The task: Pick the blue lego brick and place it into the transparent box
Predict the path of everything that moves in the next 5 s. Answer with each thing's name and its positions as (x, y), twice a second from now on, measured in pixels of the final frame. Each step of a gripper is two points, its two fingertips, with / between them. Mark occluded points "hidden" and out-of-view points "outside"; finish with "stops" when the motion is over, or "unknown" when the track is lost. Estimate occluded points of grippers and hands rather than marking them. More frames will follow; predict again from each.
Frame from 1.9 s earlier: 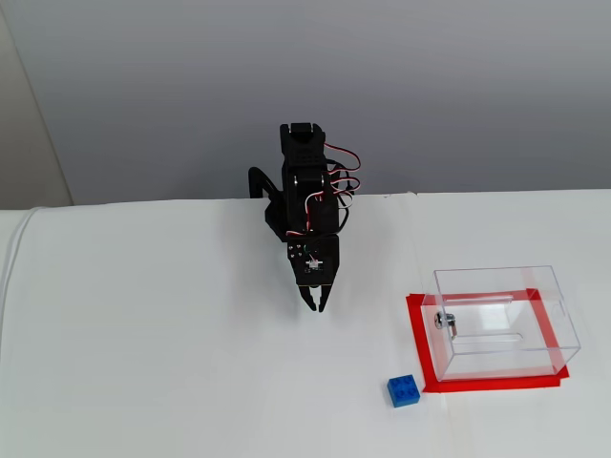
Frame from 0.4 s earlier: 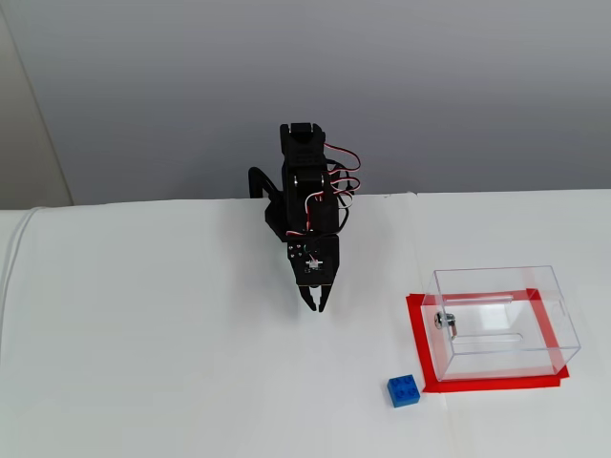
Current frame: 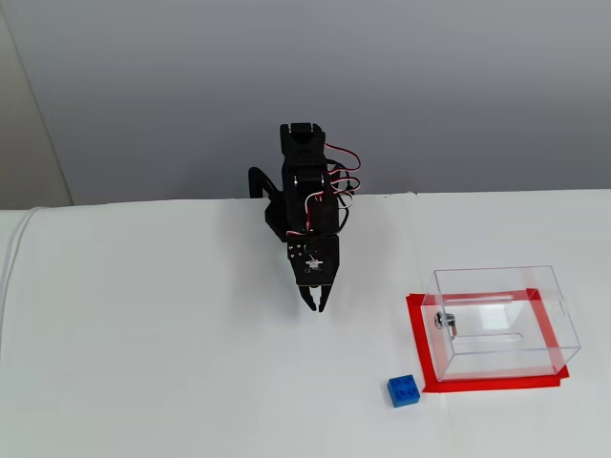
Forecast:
black robot gripper: (315, 310)/(321, 311) (315, 310)/(321, 311) (315, 310)/(321, 311) (315, 310)/(321, 311) (316, 310)/(322, 311) (324, 311)/(331, 312) (337, 313)/(345, 314) (325, 342)/(360, 336) (335, 361)/(379, 350) (352, 373)/(395, 359) (362, 381)/(404, 366)

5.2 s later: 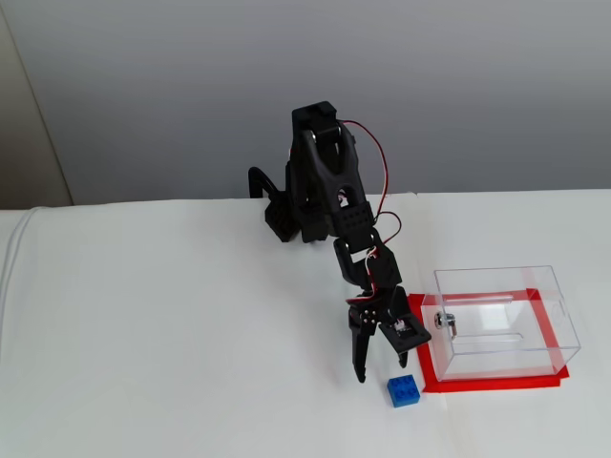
blue lego brick: (403, 391) (403, 391) (403, 391) (403, 391) (403, 391) (403, 391) (407, 391) (405, 389) (412, 386) (425, 364) (495, 286)
black robot gripper: (362, 383)/(404, 367) (368, 386)/(408, 371) (377, 393)/(417, 377) (383, 402)/(422, 385) (382, 403)/(421, 386) (381, 404)/(420, 387) (394, 400)/(420, 387) (392, 398)/(419, 385) (401, 395)/(426, 381) (409, 370)/(439, 358) (482, 294)/(505, 273)

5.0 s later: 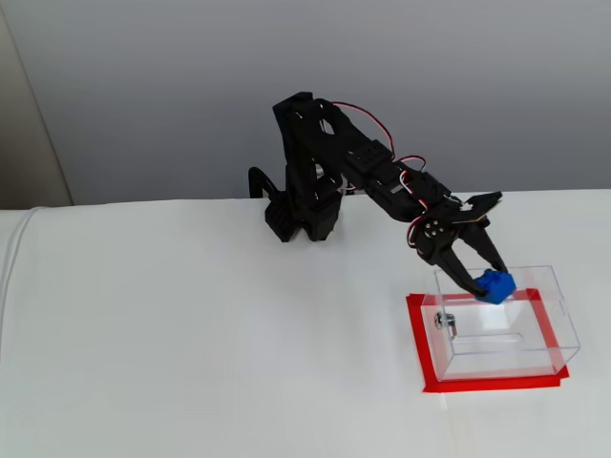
blue lego brick: (495, 286) (518, 276) (516, 282) (501, 335) (510, 348) stops
black robot gripper: (482, 294)/(505, 273) (510, 285)/(526, 262) (509, 292)/(524, 268) (492, 306)/(516, 277) (479, 304)/(509, 275) (437, 272)/(447, 268) (360, 270)/(367, 271) (327, 298)/(333, 299) (317, 311)/(323, 312) (310, 312)/(317, 314) (309, 311)/(316, 313)

